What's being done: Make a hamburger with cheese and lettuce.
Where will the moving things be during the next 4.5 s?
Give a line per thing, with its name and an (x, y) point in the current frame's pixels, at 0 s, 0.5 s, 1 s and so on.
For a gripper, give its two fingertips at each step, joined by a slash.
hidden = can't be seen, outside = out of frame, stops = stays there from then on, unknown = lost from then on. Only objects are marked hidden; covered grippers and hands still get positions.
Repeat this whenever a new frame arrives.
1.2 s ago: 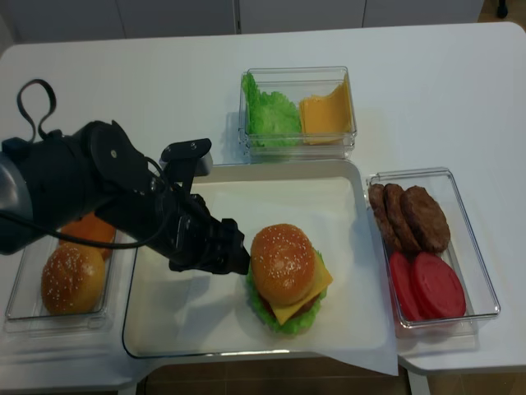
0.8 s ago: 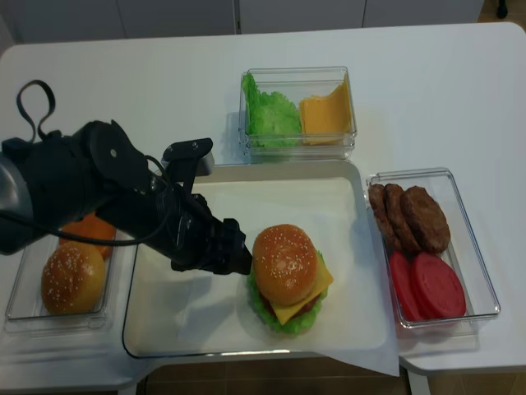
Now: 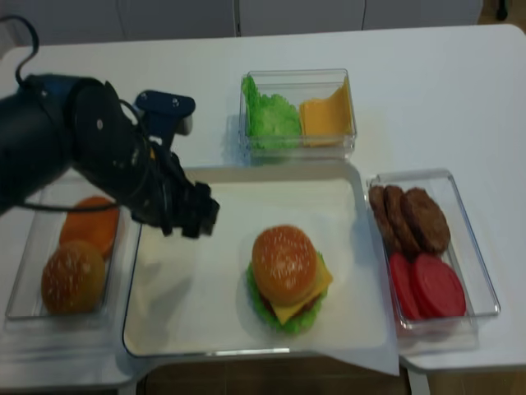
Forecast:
black robot gripper: (209, 234)/(214, 217) (146, 223)/(153, 203) (48, 221)/(51, 202) (27, 272)/(30, 253) outside outside outside outside outside outside

